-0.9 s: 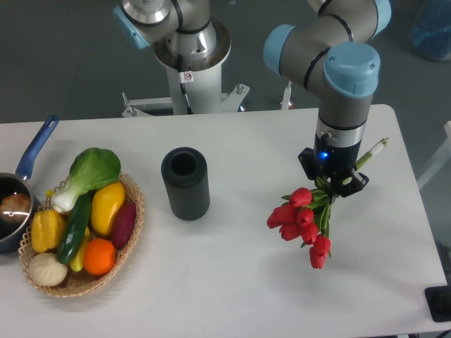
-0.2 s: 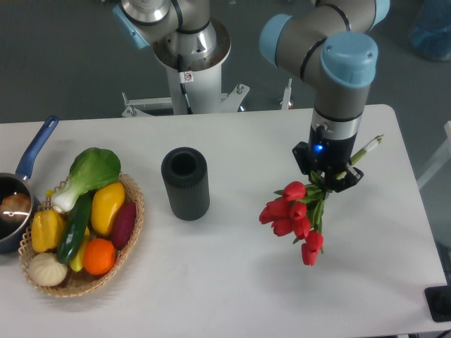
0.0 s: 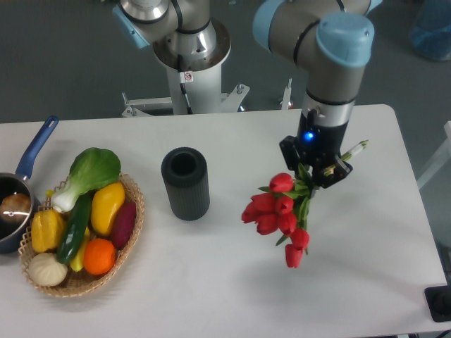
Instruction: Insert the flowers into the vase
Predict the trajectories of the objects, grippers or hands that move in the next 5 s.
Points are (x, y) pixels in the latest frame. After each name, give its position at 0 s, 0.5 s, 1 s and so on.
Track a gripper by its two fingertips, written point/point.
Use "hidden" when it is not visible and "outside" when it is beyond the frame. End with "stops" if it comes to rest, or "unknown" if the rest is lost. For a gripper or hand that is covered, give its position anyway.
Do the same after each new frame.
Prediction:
bouquet of red tulips: (288, 205) (245, 189) (195, 149) (175, 121) (163, 111) (164, 113) (167, 122) (171, 131) (172, 138) (175, 145) (178, 153)
gripper: (308, 193)/(308, 193) (261, 178)/(261, 178) (208, 148)/(208, 148) (186, 126)/(186, 126) (172, 123)/(171, 123) (171, 127)/(170, 126) (173, 133)/(172, 132) (175, 140)/(174, 139) (177, 147)/(177, 146) (180, 153)/(180, 153) (184, 161)/(183, 160)

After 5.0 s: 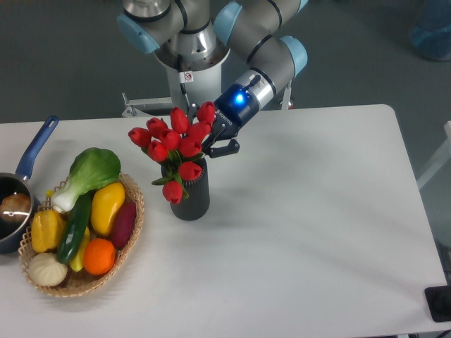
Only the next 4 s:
gripper: (184, 161)/(183, 160) (187, 163)/(185, 161) (204, 171)/(179, 149) (211, 171)/(179, 143) (226, 167)/(194, 142) (258, 146)/(223, 122) (310, 136)/(271, 117) (342, 141)/(307, 122) (337, 168)/(306, 144)

